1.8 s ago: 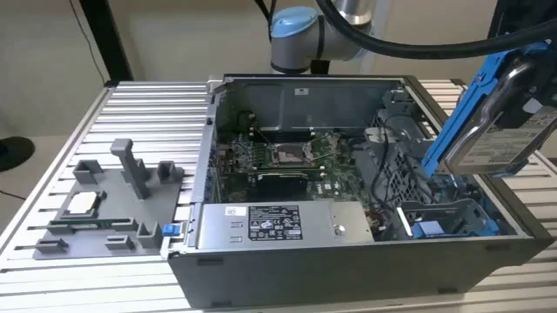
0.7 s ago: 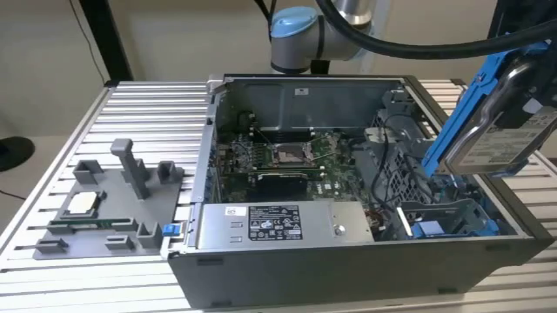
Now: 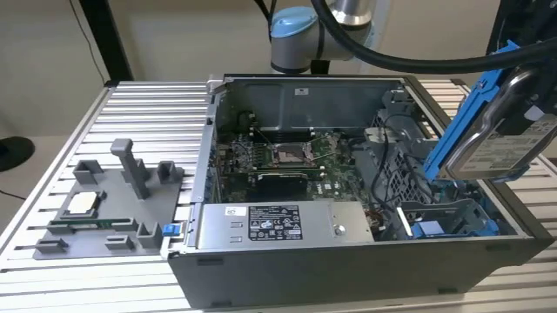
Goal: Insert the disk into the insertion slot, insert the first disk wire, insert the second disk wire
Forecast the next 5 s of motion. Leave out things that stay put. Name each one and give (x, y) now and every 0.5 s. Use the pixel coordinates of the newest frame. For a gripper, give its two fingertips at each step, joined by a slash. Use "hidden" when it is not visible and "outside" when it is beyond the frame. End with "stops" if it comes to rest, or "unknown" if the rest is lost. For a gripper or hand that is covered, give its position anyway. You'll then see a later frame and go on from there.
hard disk in blue caddy: (504, 123) (502, 130) (500, 137) (497, 143) (496, 147) (495, 148) (493, 150) (492, 152) (490, 154) (489, 156) (487, 158)
gripper: (497, 121)/(497, 121) (495, 130)/(495, 130) (491, 138)/(491, 138) (488, 144)/(488, 144) (486, 148)/(486, 148) (486, 151)/(486, 151) (485, 152)/(485, 152) (485, 153)/(485, 153) (484, 154)/(484, 154) stops

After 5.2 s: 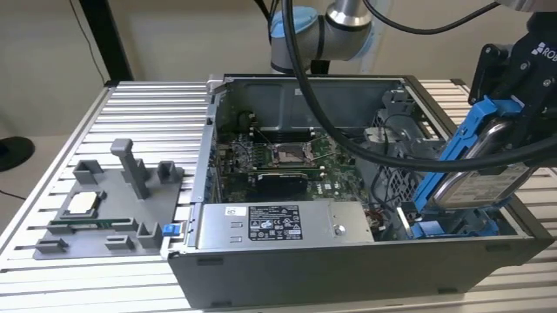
hard disk in blue caddy: (486, 159) (484, 162) (481, 165) (478, 168) (475, 171) (472, 173) (470, 176) (468, 177) (466, 180) (462, 183) (458, 187)
gripper: (480, 159)/(480, 159) (477, 163)/(477, 163) (475, 167)/(475, 167) (472, 171)/(472, 171) (468, 172)/(468, 172) (466, 174)/(466, 174) (465, 175)/(465, 175) (462, 175)/(462, 175) (460, 177)/(460, 177) (456, 182)/(456, 182) (453, 186)/(453, 186)

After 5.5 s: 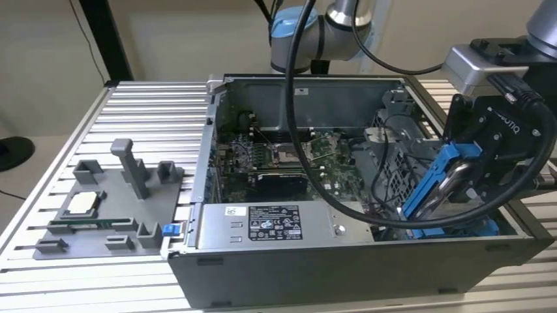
hard disk in blue caddy: (454, 190) (446, 203) (439, 215) (431, 227) stops
gripper: (450, 189)/(450, 189) (439, 157)/(477, 213) (443, 150)/(483, 207) (446, 142)/(487, 197) (443, 136)/(482, 189) (441, 133)/(480, 184) (438, 133)/(479, 181) stops

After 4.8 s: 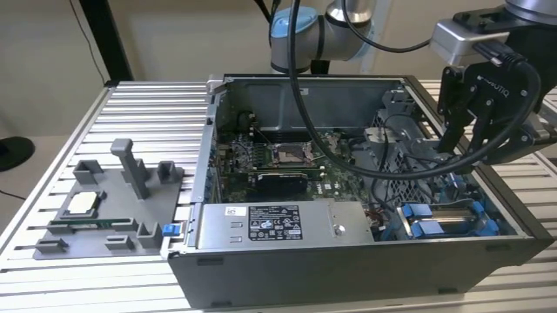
gripper: (437, 131)/(479, 179) (436, 133)/(477, 180) (434, 135)/(475, 182) (433, 135)/(473, 182) (433, 135)/(473, 182) (432, 135)/(473, 182) (430, 136)/(473, 182) (430, 136)/(475, 182) (429, 136)/(476, 182) (446, 164)/(446, 164) (447, 165)/(447, 165)

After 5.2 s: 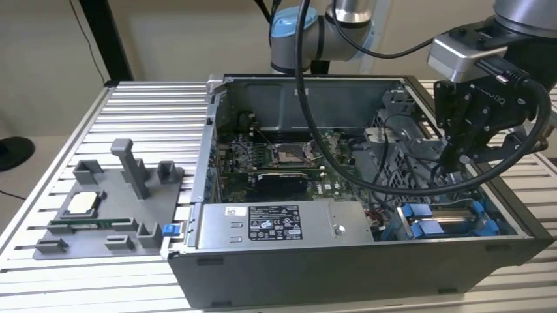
black disk wire: (424, 162) (426, 161) (429, 161) (430, 161) (431, 161) (432, 161) (432, 161) (434, 161) stops
gripper: (449, 165)/(449, 165) (453, 167)/(453, 167) (456, 169)/(456, 169) (459, 173)/(459, 173) (459, 174)/(459, 174) (459, 175)/(459, 175) (458, 177)/(458, 177) (459, 178)/(459, 178) (465, 179)/(465, 179) stops

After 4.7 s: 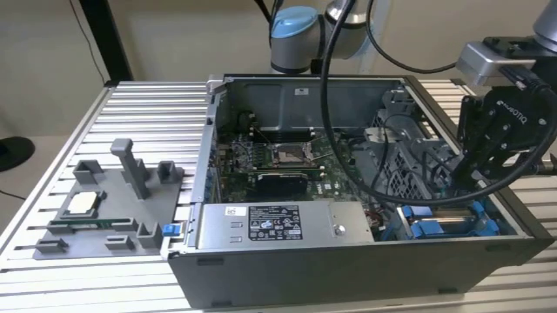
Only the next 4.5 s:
gripper: (460, 180)/(460, 180) (464, 182)/(464, 182) (464, 186)/(464, 186) (463, 188)/(463, 188) (462, 190)/(462, 190) (463, 193)/(463, 193) (462, 195)/(462, 195) stops

